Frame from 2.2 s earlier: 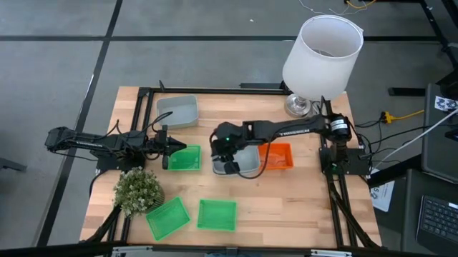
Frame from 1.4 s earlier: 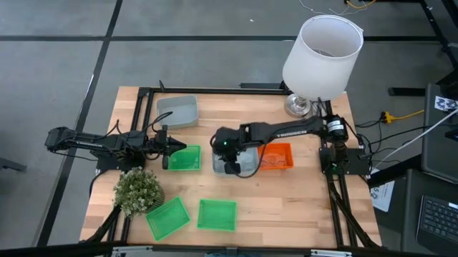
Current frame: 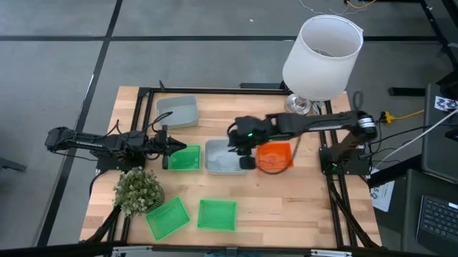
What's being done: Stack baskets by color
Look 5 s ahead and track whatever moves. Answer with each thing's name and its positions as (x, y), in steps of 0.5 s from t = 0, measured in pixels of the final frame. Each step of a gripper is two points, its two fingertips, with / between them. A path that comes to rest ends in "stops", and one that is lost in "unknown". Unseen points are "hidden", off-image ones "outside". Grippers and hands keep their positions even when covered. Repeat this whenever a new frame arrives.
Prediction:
robot's left gripper: (187, 146)/(187, 146) (187, 146)/(187, 146) (187, 146)/(187, 146) (187, 146)/(187, 146) (187, 145)/(187, 146) (184, 126)/(184, 127) (199, 117)/(199, 118) (187, 112)/(189, 117) (185, 116)/(187, 121) (181, 119)/(183, 124) (180, 120)/(181, 125)
robot's right gripper: (229, 152)/(229, 147) (220, 120)/(220, 115) (230, 118)/(231, 114) (267, 143)/(268, 139) (274, 175)/(274, 171) stops

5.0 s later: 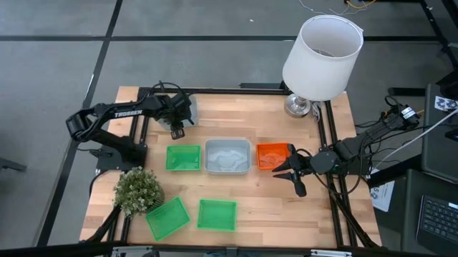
gray basket: (177, 112) (178, 112) (195, 110) (217, 122) (230, 140) (229, 145) (227, 147) (226, 148) (225, 149) stops
robot's left gripper: (180, 120)/(181, 125) (181, 126)/(181, 127) (189, 116)/(189, 116) (222, 143)/(222, 143) (232, 160)/(232, 160) (229, 167)/(229, 167) (228, 165)/(228, 165) (229, 162)/(229, 165) (229, 164)/(229, 168) stops
robot's right gripper: (273, 176)/(273, 172) (273, 176)/(273, 172) (274, 176)/(273, 172) (274, 149)/(276, 145) (286, 138)/(289, 134) (291, 133)/(294, 130) stops

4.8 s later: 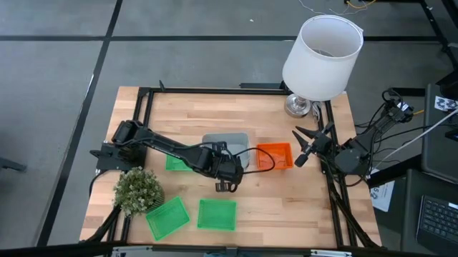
robot's left gripper: (230, 163)/(230, 167) (227, 166)/(227, 170) (214, 186)/(215, 190) (221, 197)/(221, 201) (224, 201)/(223, 205) (228, 204)/(227, 207) (227, 199)/(226, 203) (228, 196)/(228, 199) (230, 198)/(229, 202) (230, 199)/(229, 202) (229, 204)/(229, 207)

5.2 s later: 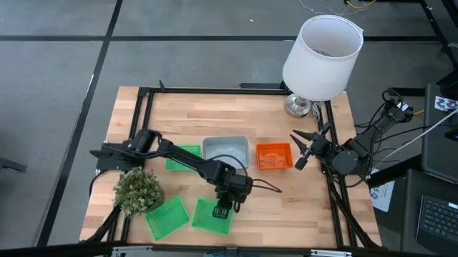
green basket: (213, 216) (210, 211) (200, 185) (171, 145) (168, 135) (175, 149) (180, 155) (182, 158) (183, 161) stops
robot's left gripper: (230, 206)/(229, 210) (227, 203)/(227, 204) (229, 178)/(229, 178) (183, 124)/(183, 124) (184, 120)/(184, 120) (191, 137)/(191, 137) (196, 143)/(196, 143) (197, 146)/(197, 146) (198, 147)/(198, 148) (197, 154)/(197, 155) (177, 184)/(177, 187)

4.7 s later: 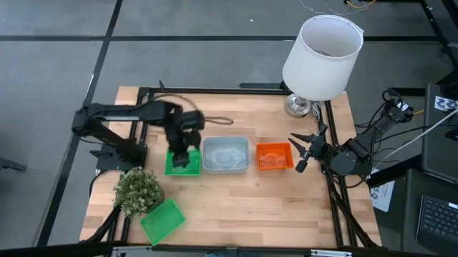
green basket: (163, 221) (163, 221) (163, 221) (160, 224) (161, 225) (167, 225) (174, 221) (176, 203) (177, 180) (171, 166) (163, 159)
robot's left gripper: (185, 166)/(185, 167) (177, 194)/(178, 198) (177, 202)/(178, 208) (176, 207)/(174, 211) (179, 210)/(177, 215) (182, 211)/(180, 215) (195, 206)/(195, 208) (202, 199)/(202, 199) (199, 167)/(199, 167) (200, 153)/(200, 153) (183, 147)/(183, 147)

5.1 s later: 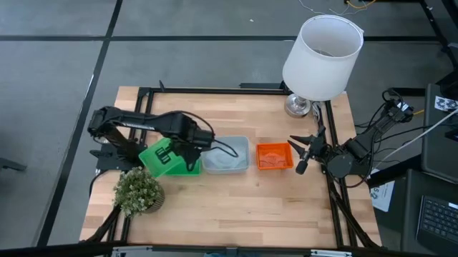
green basket: (162, 157) (171, 162) (174, 163) (175, 163) (176, 162) (178, 162) (181, 162) stops
robot's left gripper: (180, 148)/(180, 148) (190, 159)/(190, 159) (195, 162)/(195, 162) (194, 160)/(194, 160) (195, 161)/(195, 161) (196, 161)/(195, 161) (197, 157)/(194, 159) (199, 149)/(196, 150) (184, 156)/(183, 160) (197, 165)/(196, 168) (198, 157)/(198, 160)

